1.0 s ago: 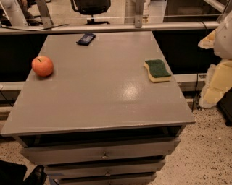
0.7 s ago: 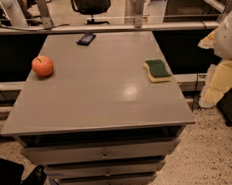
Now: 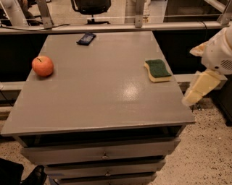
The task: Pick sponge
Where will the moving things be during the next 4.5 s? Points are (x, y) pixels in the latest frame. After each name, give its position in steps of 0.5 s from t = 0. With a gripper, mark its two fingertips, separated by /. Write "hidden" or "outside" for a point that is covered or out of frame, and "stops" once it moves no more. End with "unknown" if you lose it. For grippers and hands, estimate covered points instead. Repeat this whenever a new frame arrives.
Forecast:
green and yellow sponge: (158, 71) (158, 71) (158, 71) (157, 70) (158, 68) (158, 65) (158, 64) (157, 60) (156, 51) (155, 44)
robot gripper: (186, 103)/(191, 51) (171, 95)/(183, 54) (163, 90)/(181, 56) (159, 84)/(177, 60) (156, 79)/(172, 62) (156, 75)/(169, 63) (157, 74)/(167, 65) (159, 70)/(165, 63) (161, 61)/(165, 53) (161, 56)/(164, 47)

